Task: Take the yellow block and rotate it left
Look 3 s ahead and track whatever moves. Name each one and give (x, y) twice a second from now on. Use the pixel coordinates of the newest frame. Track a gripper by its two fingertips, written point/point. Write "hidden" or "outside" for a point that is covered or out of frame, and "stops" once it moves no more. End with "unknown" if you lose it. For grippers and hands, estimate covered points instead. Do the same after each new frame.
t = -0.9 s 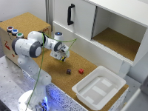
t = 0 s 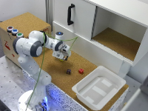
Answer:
yellow block: (62, 59) (58, 58) (58, 58) (56, 58) stops
gripper: (64, 57)/(61, 56) (60, 56)/(57, 56) (60, 56)/(58, 57) (57, 55)/(56, 56) (58, 53)/(56, 55) (61, 51)/(54, 54) (69, 56)/(61, 56)

